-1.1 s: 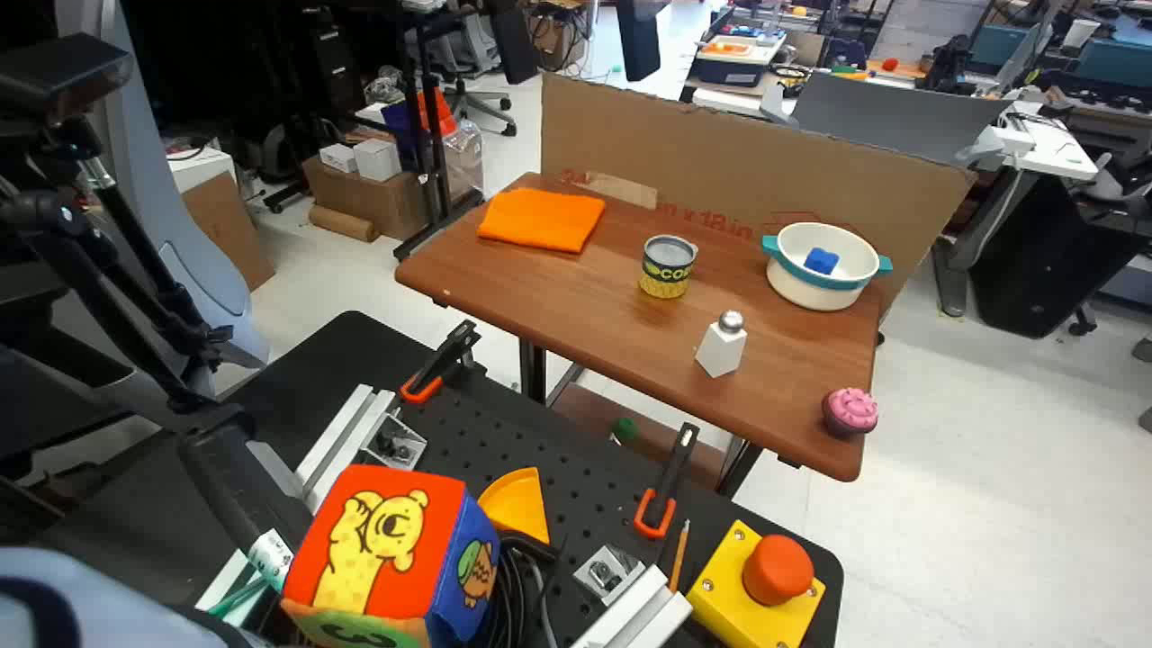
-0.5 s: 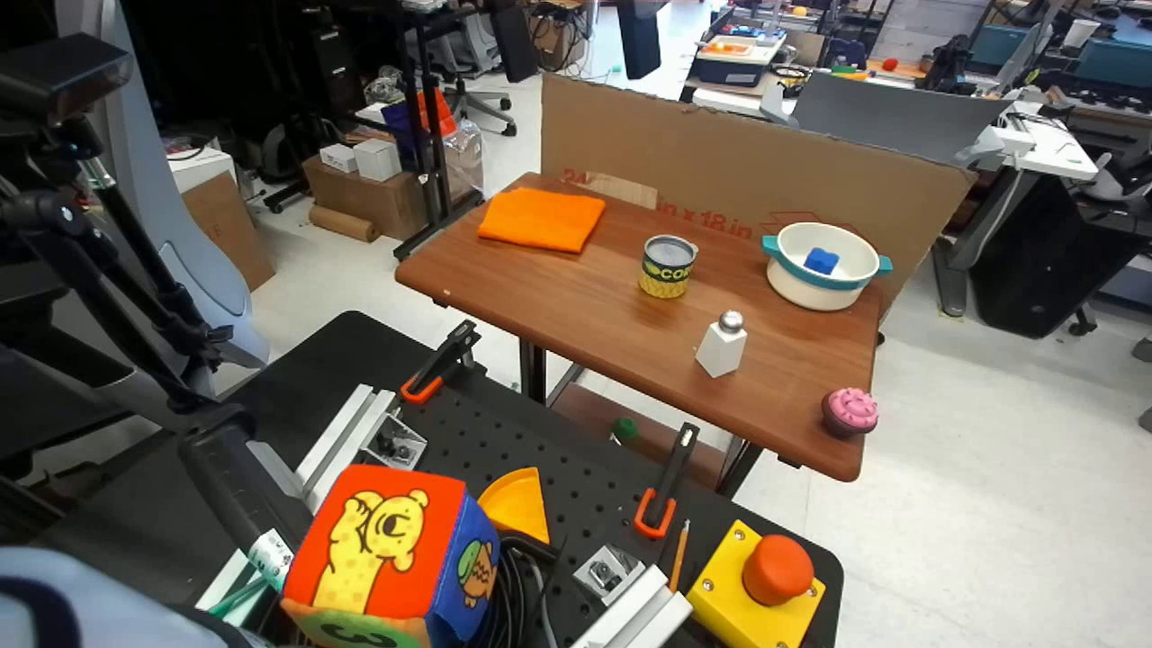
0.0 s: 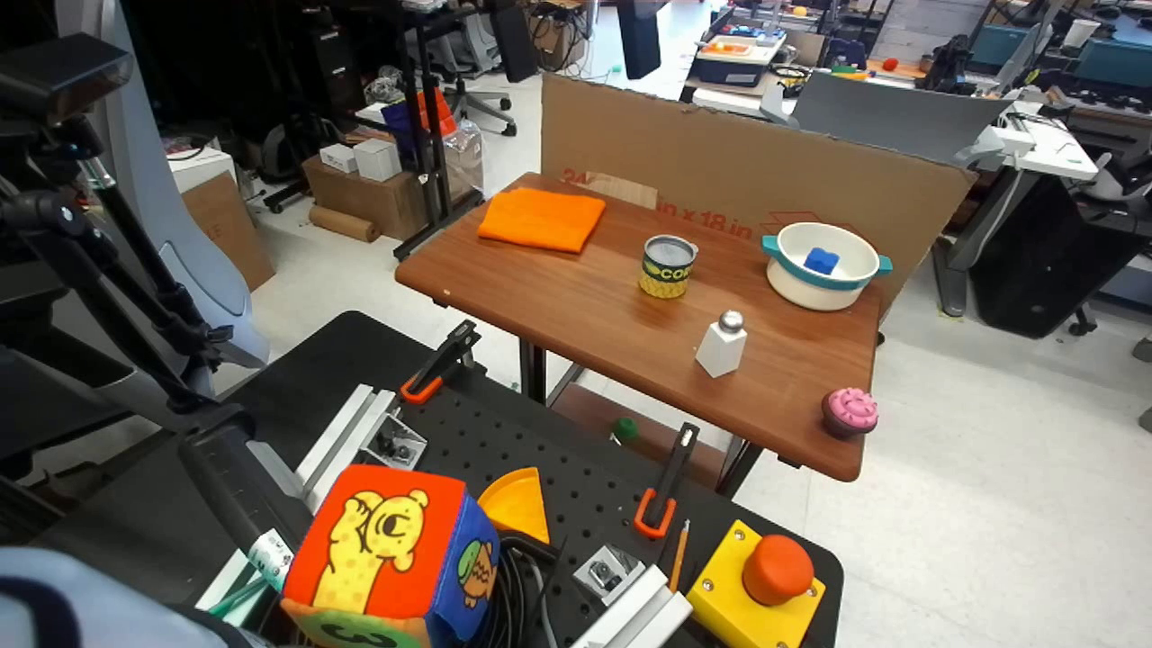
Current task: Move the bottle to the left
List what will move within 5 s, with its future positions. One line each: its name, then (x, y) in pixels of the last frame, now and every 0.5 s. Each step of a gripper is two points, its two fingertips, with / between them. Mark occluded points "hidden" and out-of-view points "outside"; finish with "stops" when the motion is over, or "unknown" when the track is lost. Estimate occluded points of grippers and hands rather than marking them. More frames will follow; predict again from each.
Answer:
white salt shaker with silver cap: (722, 346) (722, 346) (722, 346) (722, 346) (722, 346) (722, 346) (722, 346) (722, 345) (718, 329) (625, 275) (549, 267)
gripper: (647, 69)/(534, 75) (669, 71)/(552, 73) (820, 100)/(684, 91) (797, 198)/(696, 167) (742, 256)/(672, 209) (756, 298)/(696, 251) (768, 355)/(708, 312) (734, 374)/(695, 347) (732, 355)/(707, 342) (630, 296)/(605, 290) (546, 289)/(521, 284)

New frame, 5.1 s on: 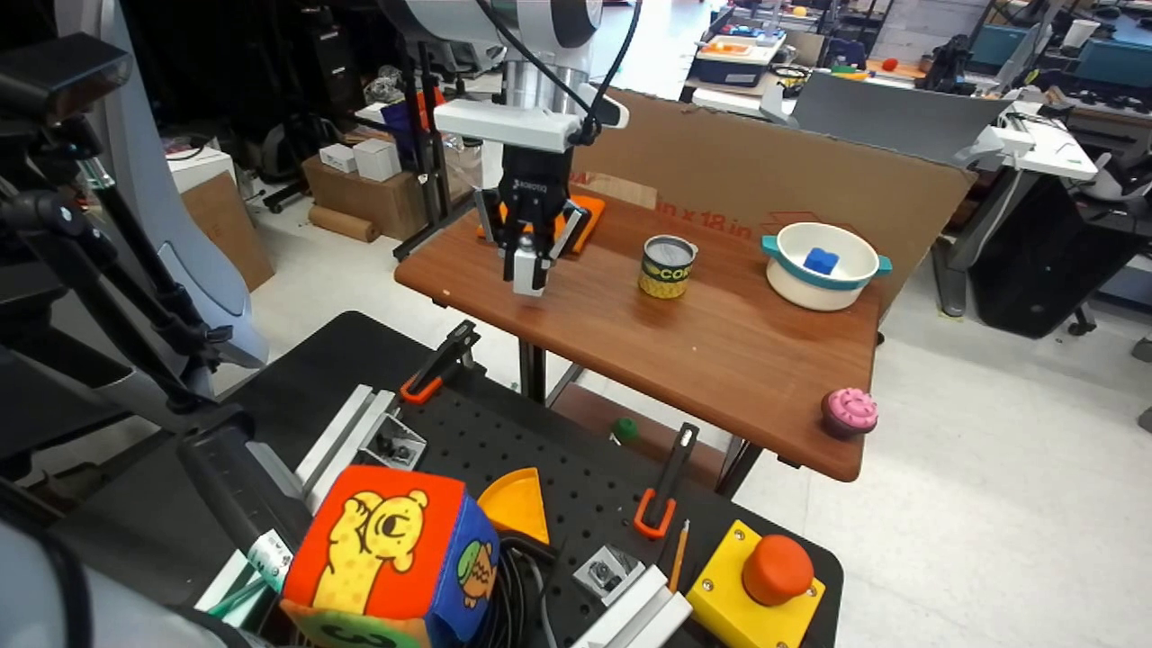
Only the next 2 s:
gripper: (539, 286)/(514, 280) (550, 286)/(526, 277) (559, 282)/(524, 268) (574, 279)/(513, 255) (581, 261)/(522, 239)

